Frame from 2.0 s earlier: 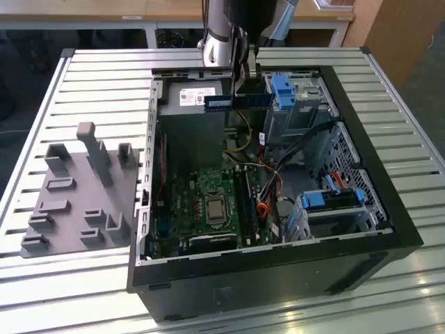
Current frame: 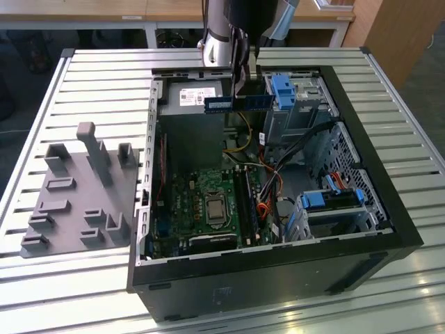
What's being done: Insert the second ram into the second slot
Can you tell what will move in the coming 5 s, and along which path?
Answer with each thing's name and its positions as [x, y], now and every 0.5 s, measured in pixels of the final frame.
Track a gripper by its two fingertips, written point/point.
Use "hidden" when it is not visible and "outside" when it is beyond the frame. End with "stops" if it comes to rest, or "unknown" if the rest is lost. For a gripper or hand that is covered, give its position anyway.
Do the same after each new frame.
blue RAM stick: [238, 104] [239, 105] [239, 106] [239, 107] [239, 108] [240, 109] [240, 110] [240, 111] stops
black robot gripper: [238, 105]/[238, 102] [239, 106]/[239, 103] [239, 107]/[239, 104] [239, 108]/[239, 105] [239, 109]/[239, 106] [240, 111]/[240, 107] [240, 112]/[240, 108] [240, 112]/[240, 109] stops

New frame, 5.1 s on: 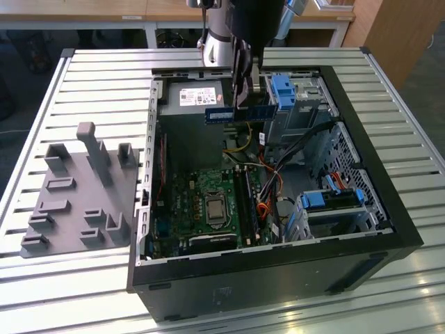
blue RAM stick: [241, 114] [241, 115] [241, 116] [241, 117] [241, 117] [241, 119] [242, 119] [242, 120] stops
black robot gripper: [241, 115]/[241, 112] [241, 116]/[241, 113] [241, 117]/[241, 114] [241, 118]/[241, 115] [241, 119]/[241, 115] [241, 119]/[241, 116] [242, 120]/[242, 117] [242, 121]/[242, 118] [242, 122]/[242, 119] stops

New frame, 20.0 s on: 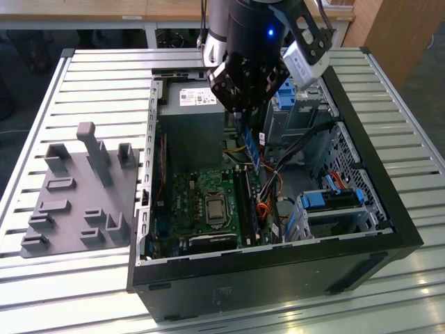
blue RAM stick: [245, 131] [245, 132] [245, 132] [245, 132] [245, 132] [245, 132] [244, 135] [244, 138] [244, 140] [243, 142] [243, 144]
black robot gripper: [241, 127]/[245, 125] [241, 127]/[245, 126] [241, 127]/[246, 126] [242, 127]/[246, 126] [242, 127]/[246, 126] [242, 127]/[246, 127] [242, 130]/[246, 130] [241, 133]/[245, 132] [241, 136]/[245, 135] [240, 138]/[245, 137] [240, 140]/[244, 139]

